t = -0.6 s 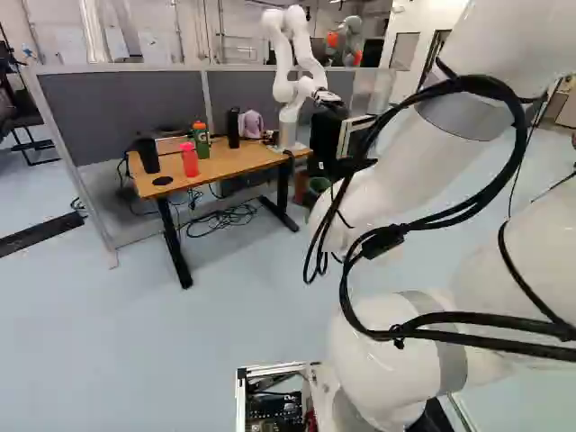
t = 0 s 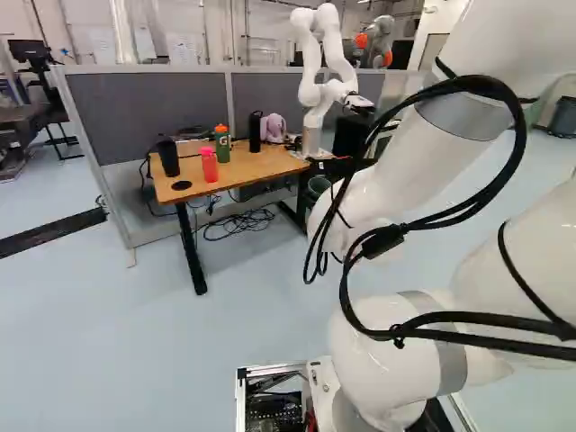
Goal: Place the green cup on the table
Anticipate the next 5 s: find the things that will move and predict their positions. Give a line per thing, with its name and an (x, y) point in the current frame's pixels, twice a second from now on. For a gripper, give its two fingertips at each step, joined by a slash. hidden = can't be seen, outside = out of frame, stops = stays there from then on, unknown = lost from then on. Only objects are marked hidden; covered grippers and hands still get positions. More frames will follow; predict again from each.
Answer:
green cup: (320, 198) (318, 197) (317, 196) (316, 185) hidden hidden hidden hidden (288, 171) stops
robot gripper: (304, 195)/(331, 193) (303, 193)/(330, 191) (303, 191)/(330, 189) (301, 181)/(328, 179) (302, 174)/(326, 172) (298, 169)/(320, 167) (290, 167)/(312, 165) (283, 164)/(304, 163) (276, 164)/(299, 162) (269, 166)/(303, 164) (269, 165)/(305, 163)

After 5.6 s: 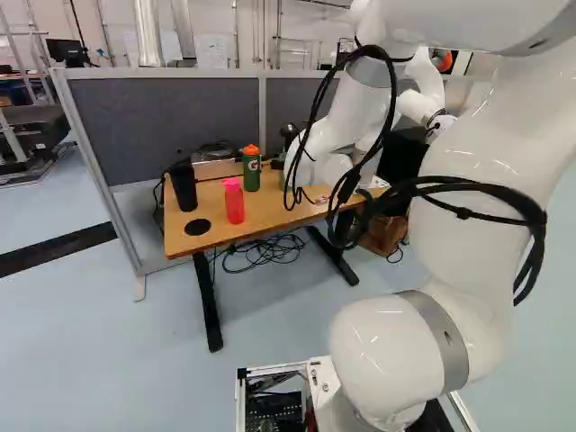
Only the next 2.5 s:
robot gripper: (271, 164)/(307, 162) (272, 167)/(309, 165) (274, 171)/(312, 168) (280, 178)/(319, 175) (287, 188)/(329, 184) (291, 195)/(335, 191)

